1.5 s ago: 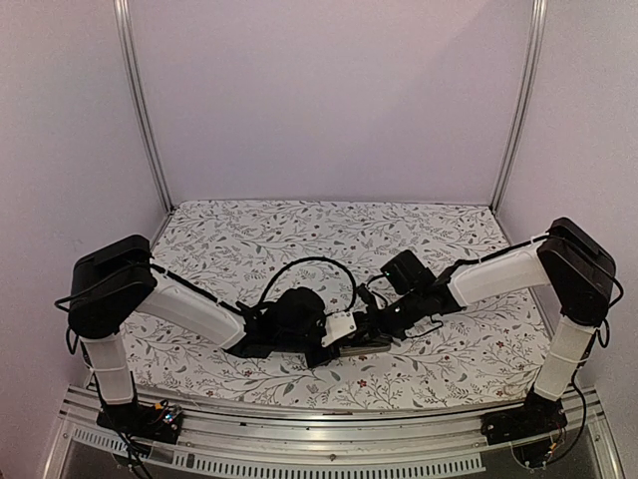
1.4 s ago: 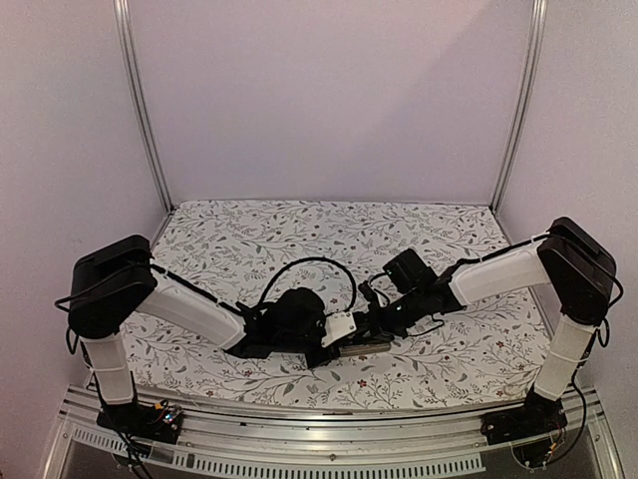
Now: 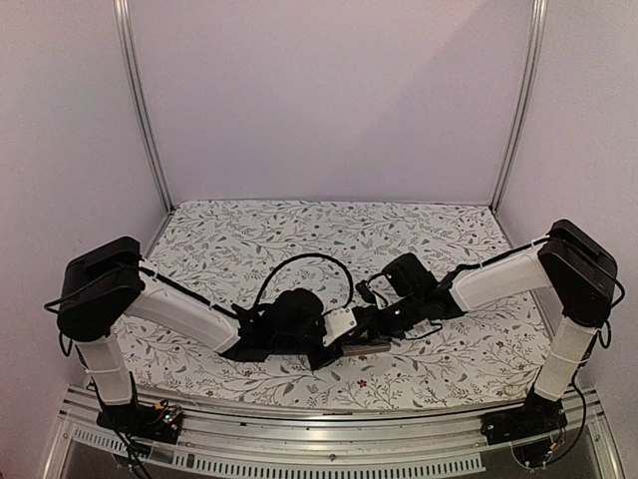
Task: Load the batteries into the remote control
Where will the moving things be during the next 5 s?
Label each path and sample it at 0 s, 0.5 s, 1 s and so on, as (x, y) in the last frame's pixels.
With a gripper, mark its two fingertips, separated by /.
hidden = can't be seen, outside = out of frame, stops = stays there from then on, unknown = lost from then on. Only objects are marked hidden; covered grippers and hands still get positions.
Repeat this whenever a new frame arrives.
robot's left gripper: (350, 341)/(350, 341) (352, 344)/(352, 345) (347, 345)/(347, 345) (346, 346)/(346, 346) (342, 347)/(342, 347) (348, 348)/(348, 348) (347, 349)/(347, 349) (343, 349)/(343, 349) (340, 347)/(340, 347) (338, 332)/(338, 332) (310, 338)/(310, 338)
robot's right gripper: (354, 343)/(355, 343) (358, 343)/(358, 343) (358, 343)/(358, 343) (361, 342)/(361, 342) (361, 343)/(361, 343) (361, 343)/(361, 343) (363, 339)/(363, 339) (380, 308)/(381, 308) (377, 318)/(377, 318) (370, 329)/(370, 329) (345, 343)/(345, 343)

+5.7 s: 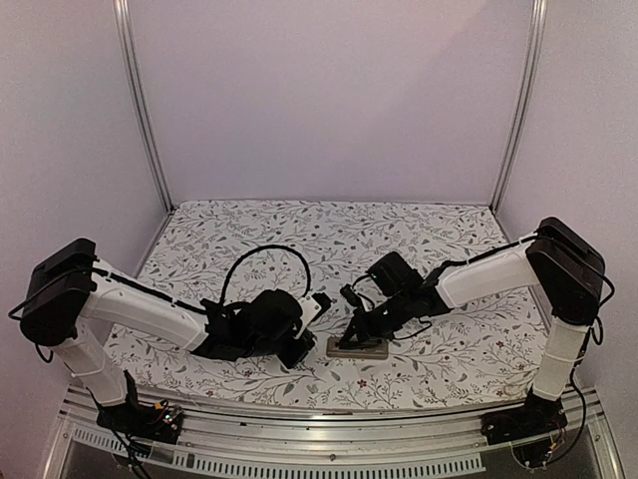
small grey battery cover: hidden (426, 288) (426, 288) (426, 288) (426, 288) (426, 288) (422, 286) (417, 288) (377, 288) (349, 289) (342, 289)
robot's left gripper: (310, 336)/(310, 336) (310, 336)/(310, 336) (309, 334)/(309, 334) (289, 308)/(313, 330) (286, 309)/(310, 331) (286, 310)/(310, 332) (286, 309)/(309, 331) (286, 309)/(309, 331) (319, 285)/(339, 318) (332, 278)/(349, 311) (333, 279)/(345, 301)
robot's right gripper: (343, 346)/(343, 346) (338, 317)/(338, 317) (358, 299)/(366, 299) (436, 254)/(453, 255) (434, 276)/(444, 276) (431, 282)/(439, 282) (432, 284)/(434, 284) (430, 285)/(431, 285) (399, 279)/(400, 278) (358, 285)/(358, 285) (354, 283)/(355, 282)

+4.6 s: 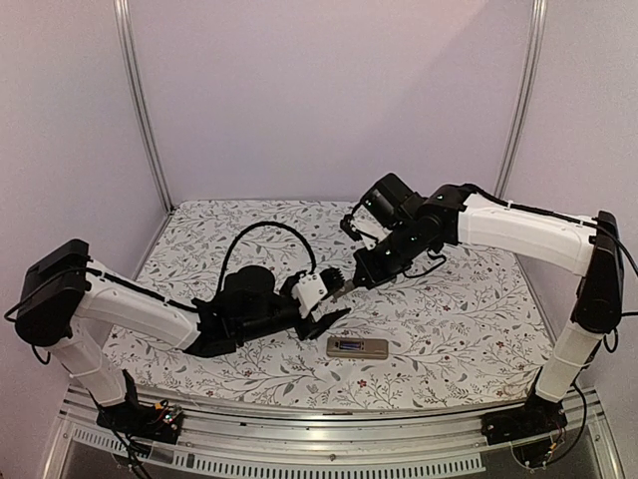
small grey battery cover: (344, 289) (342, 288) (341, 287) (337, 275) (327, 221) (332, 220) (332, 219) (329, 220) (337, 198) (340, 232) (339, 239)
robot's left gripper: (333, 280)/(348, 309) (332, 280)/(343, 296) (334, 283)/(340, 292) (334, 272)/(340, 281) (328, 220)/(333, 232) (333, 217)/(338, 231) (334, 217)/(339, 232) (326, 198)/(350, 254) (307, 211)/(338, 248) (328, 234)/(342, 250) (332, 234)/(343, 245)
robot's right gripper: (355, 284)/(356, 284) (354, 282)/(355, 282) (353, 282)/(353, 282) (339, 258)/(360, 247) (372, 217)/(375, 176) (351, 226)/(344, 189) (338, 222)/(334, 206) (334, 222)/(332, 211) (336, 196)/(343, 193) (336, 231)/(344, 228) (337, 238)/(345, 235)

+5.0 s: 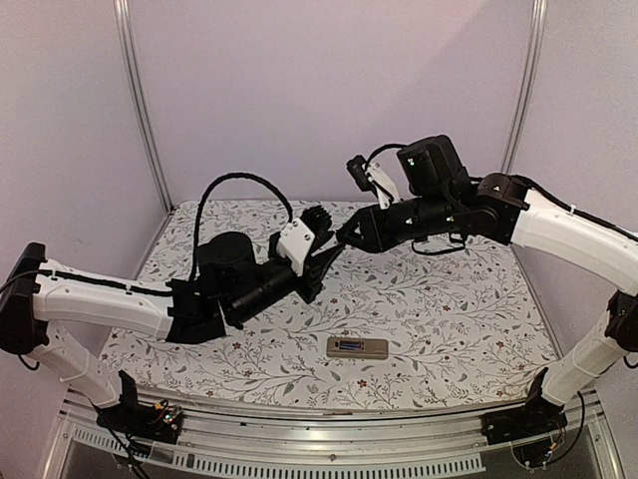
small grey battery cover: (339, 239) (339, 238) (339, 236) (335, 221) (329, 207) (330, 210) (335, 214) (341, 268) (345, 329) stops
robot's left gripper: (332, 234)/(343, 245) (333, 242)/(340, 249) (336, 245)/(337, 245) (333, 235)/(333, 235) (329, 223)/(329, 223) (329, 225)/(329, 225) (313, 225)/(343, 240) (253, 265)/(287, 278) (252, 295)/(281, 307) (284, 322)/(298, 346) (308, 337)/(312, 362)
robot's right gripper: (337, 238)/(345, 235) (338, 232)/(346, 230) (337, 231)/(345, 229) (329, 230)/(341, 226) (323, 209)/(331, 206) (318, 214)/(326, 211) (324, 215)/(331, 212) (342, 311)/(345, 304) (346, 340)/(347, 333) (345, 343)/(345, 336) (345, 345)/(344, 337)

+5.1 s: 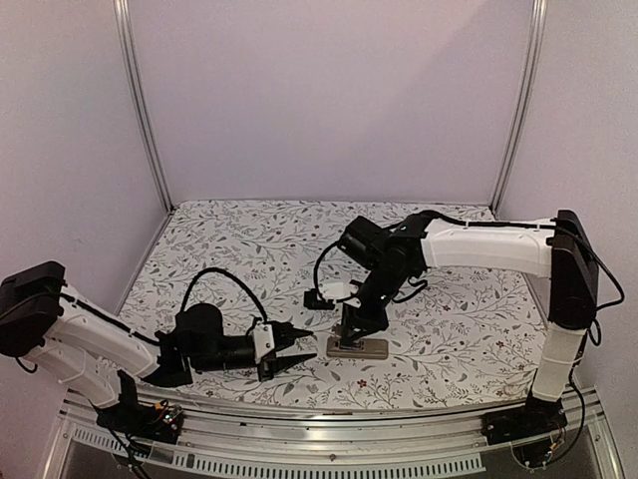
robot's left gripper: (312, 335)/(316, 356) (322, 322)/(325, 336) (322, 327)/(324, 335) (320, 320)/(323, 332) (318, 323)/(321, 335) (323, 327)/(324, 332) (323, 326)/(325, 335) (321, 323)/(323, 338) (322, 325)/(325, 340) (327, 323)/(329, 333) (327, 326)/(328, 330)
robot's right gripper: (344, 342)/(343, 334) (334, 342)/(331, 333) (334, 343)/(331, 333) (332, 341)/(330, 331) (333, 341)/(330, 331) (335, 342)/(333, 332) stops

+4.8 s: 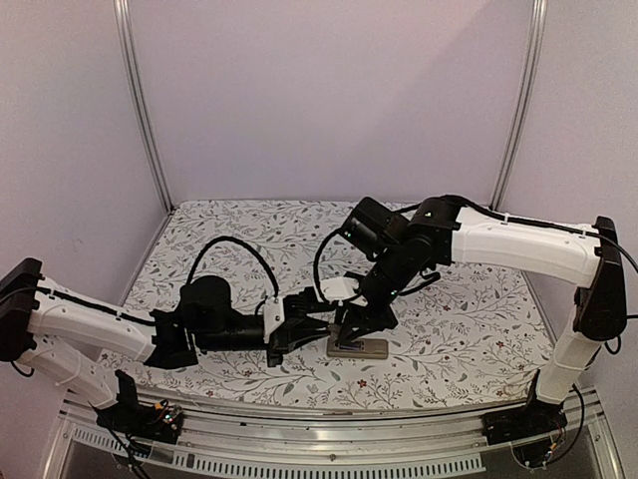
small grey battery cover: (339, 331) (340, 328) (335, 315) (335, 300) (334, 298) (333, 296) (332, 294) (343, 333) (348, 340) stops
robot's left gripper: (327, 326)/(328, 332) (327, 324)/(328, 328) (317, 313)/(318, 316) (313, 297)/(314, 300) (312, 295)/(313, 298) (312, 294)/(313, 298) (310, 288)/(314, 300) (282, 275)/(302, 310) (303, 322)/(314, 343) (323, 340)/(325, 374) (327, 348)/(327, 381)
robot's right gripper: (339, 342)/(336, 333) (340, 346)/(333, 327) (339, 308)/(333, 252) (334, 290)/(334, 247) (323, 310)/(320, 279) (323, 307)/(321, 287) (323, 302)/(322, 289) (335, 331)/(335, 321) (346, 342)/(347, 334) stops

